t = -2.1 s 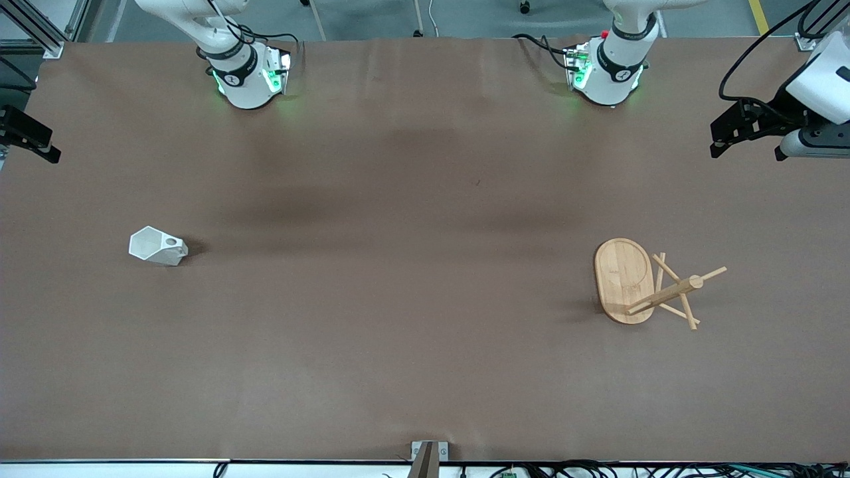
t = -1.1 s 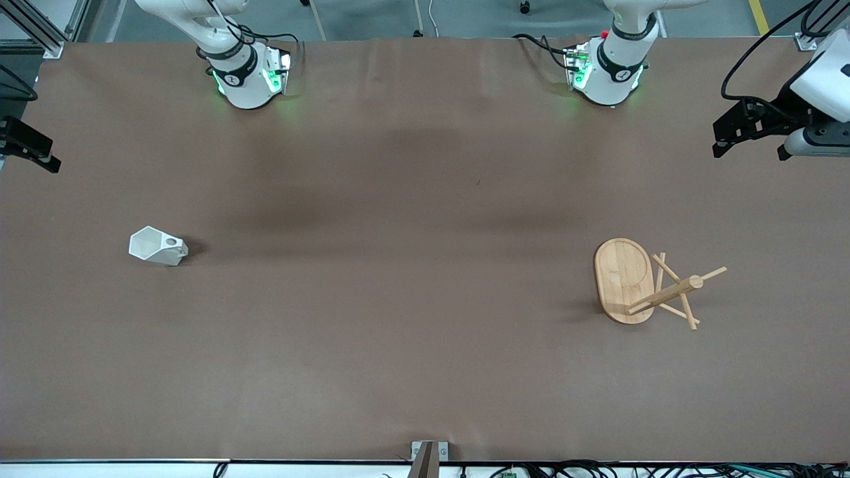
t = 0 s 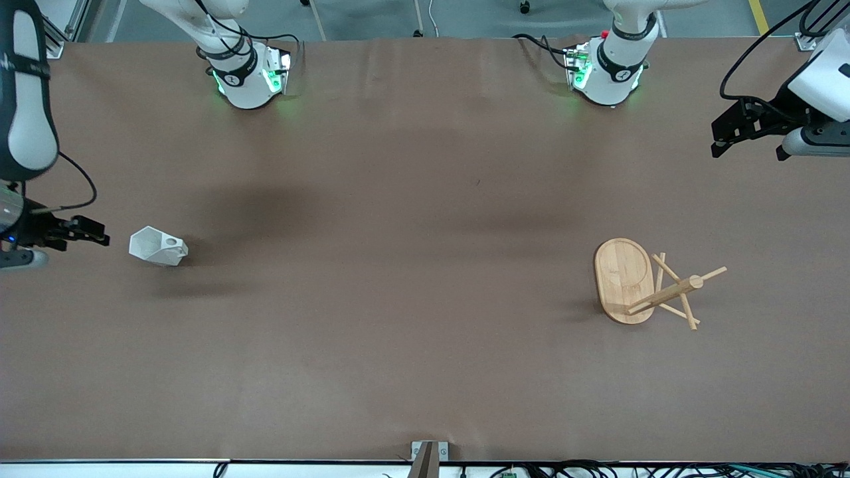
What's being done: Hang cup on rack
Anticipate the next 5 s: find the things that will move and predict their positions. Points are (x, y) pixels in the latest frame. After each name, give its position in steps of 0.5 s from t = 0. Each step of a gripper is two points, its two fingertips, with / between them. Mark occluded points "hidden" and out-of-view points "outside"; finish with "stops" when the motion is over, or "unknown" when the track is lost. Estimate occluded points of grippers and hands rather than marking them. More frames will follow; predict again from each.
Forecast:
white faceted cup: (158, 246) (158, 246) (158, 246) (156, 246) (158, 243) (180, 227) (222, 205) (268, 183) (314, 160) (329, 147) (343, 134)
robot's left gripper: (715, 153)/(775, 156) (714, 151)/(773, 153) (710, 148)/(769, 151) (710, 147)/(769, 150) (709, 147)/(768, 150) (708, 147)/(767, 150) (620, 138)/(674, 153) (485, 117)/(528, 146) (409, 107)/(443, 141) (380, 100)/(410, 136) (373, 107)/(399, 144)
robot's right gripper: (67, 246)/(106, 242) (96, 253)/(130, 248) (118, 249)/(146, 244) (137, 250)/(140, 249) (122, 246)/(124, 246) (155, 232)/(156, 232) (214, 229)/(215, 228) (281, 206)/(282, 204) (307, 176)/(307, 174) (330, 160)/(330, 159) (339, 149)/(340, 147)

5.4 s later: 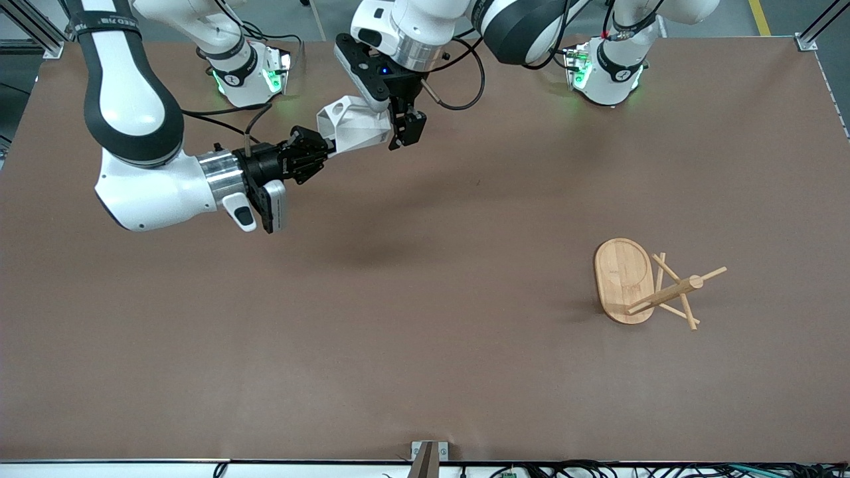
white faceted cup: (353, 125) (356, 125) (360, 126) (377, 146) (408, 183) (446, 206) (489, 222) (529, 236) (561, 241) (594, 246) (606, 248)
robot's left gripper: (368, 109)/(393, 146) (366, 108)/(390, 144) (368, 114)/(386, 143) (373, 124)/(394, 153) (394, 150)/(422, 177) (438, 193)/(472, 216) (480, 214)/(519, 230) (514, 208)/(552, 219) (553, 209)/(587, 218) (587, 221)/(618, 232) (597, 226)/(628, 237)
robot's right gripper: (346, 143)/(347, 141) (353, 140)/(354, 138) (358, 143)/(358, 141) (357, 149)/(360, 130) (326, 189)/(335, 156) (250, 246)/(275, 219) (131, 225)/(175, 210) (47, 173)/(104, 162) (21, 169)/(76, 164) (26, 174)/(82, 174) (25, 176)/(81, 176)

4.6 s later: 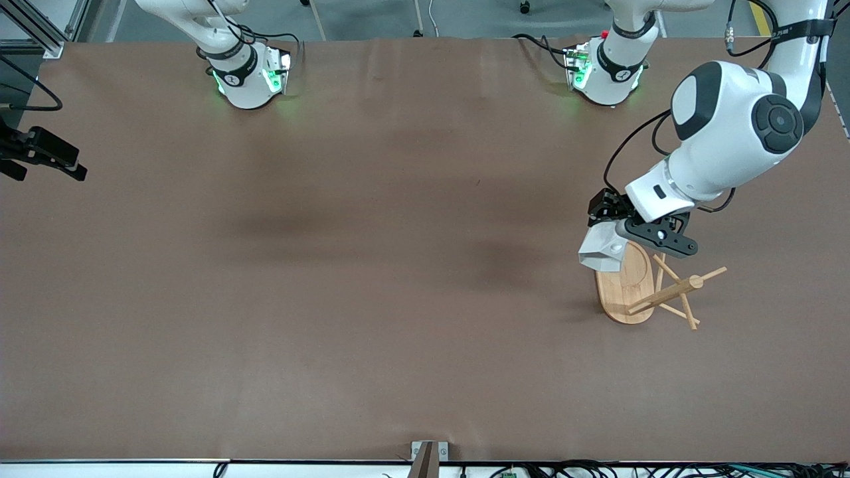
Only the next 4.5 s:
white faceted cup: (603, 247) (607, 248) (618, 252) (630, 259) (637, 265) (646, 272) (651, 279) stops
robot's left gripper: (592, 223)/(623, 235) (597, 225)/(627, 237) (608, 229)/(638, 241) (619, 236)/(648, 247) (628, 242)/(658, 254) (635, 250)/(664, 262) (644, 256)/(683, 271) (679, 222)/(727, 232) (747, 173)/(803, 182) (737, 156)/(799, 165)

